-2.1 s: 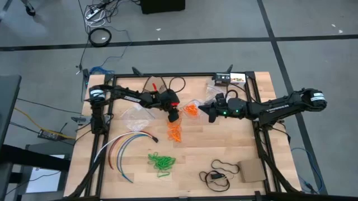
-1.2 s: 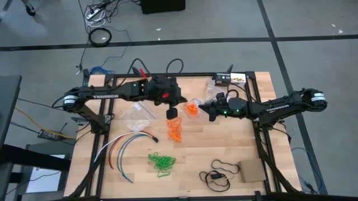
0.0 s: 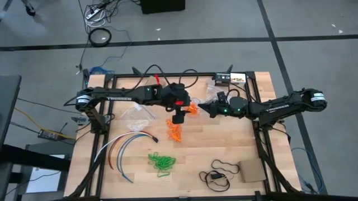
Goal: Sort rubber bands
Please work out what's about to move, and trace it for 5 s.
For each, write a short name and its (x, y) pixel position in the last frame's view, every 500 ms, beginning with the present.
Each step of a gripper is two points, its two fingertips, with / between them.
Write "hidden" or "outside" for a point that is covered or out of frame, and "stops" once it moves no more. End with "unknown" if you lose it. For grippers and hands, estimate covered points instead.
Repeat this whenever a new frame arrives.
robot's left gripper: (191, 101)/(191, 111) (183, 96)/(183, 106) (171, 102)/(172, 112) (169, 114)/(170, 121) (171, 118)/(172, 125) (171, 114)/(173, 120) (175, 119)/(175, 119) (177, 108)/(177, 108) (191, 105)/(191, 105) (190, 106)/(190, 107) (187, 99)/(188, 108)

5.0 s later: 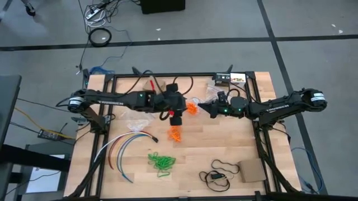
robot's left gripper: (187, 99)/(188, 108) (173, 120)/(173, 127) (174, 132)/(173, 136) (174, 132)/(174, 133) (177, 128)/(177, 128) (176, 127)/(176, 128) (176, 126)/(176, 129) (170, 124)/(170, 127) (172, 122)/(173, 126) (171, 121)/(171, 121) (178, 107)/(178, 107)

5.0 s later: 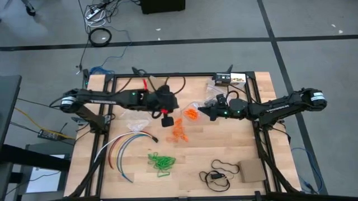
robot's left gripper: (178, 107)/(178, 107) (190, 106)/(190, 106) (190, 107)/(190, 109) (191, 103)/(192, 112) (170, 115)/(170, 122) (171, 137)/(171, 144) (170, 137)/(170, 141) (177, 134)/(177, 134) (187, 106)/(187, 106) (189, 110)/(189, 111) (188, 104)/(189, 113)

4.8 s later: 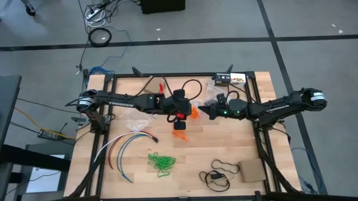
robot's left gripper: (191, 107)/(191, 113) (173, 100)/(174, 108) (170, 108)/(171, 114) (172, 118)/(174, 123) (174, 123)/(174, 123) (175, 122)/(175, 122) (174, 122)/(175, 125) (173, 117)/(173, 117) (180, 108)/(180, 108) (188, 111)/(188, 111) (191, 107)/(191, 110)

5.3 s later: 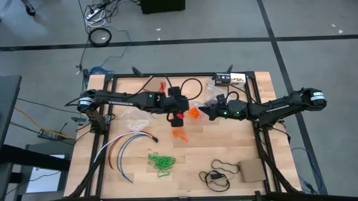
robot's left gripper: (185, 103)/(186, 110) (170, 112)/(170, 117) (171, 114)/(173, 118) (172, 119)/(173, 121) (181, 113)/(181, 113) (194, 115)/(194, 115) (193, 109)/(194, 115) (184, 106)/(185, 114) (174, 124)/(175, 131) (173, 124)/(174, 129) (173, 125)/(173, 125)

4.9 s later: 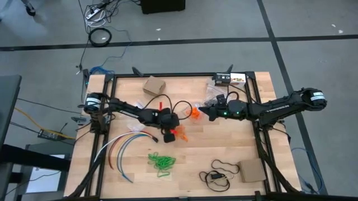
robot's left gripper: (174, 126)/(174, 127) (181, 117)/(181, 117) (192, 107)/(192, 107) (192, 109)/(192, 110) (189, 107)/(189, 114) (176, 109)/(176, 116) (175, 124)/(174, 130) (176, 124)/(175, 127) (176, 122)/(176, 122) (188, 126)/(188, 126) (190, 113)/(190, 113)

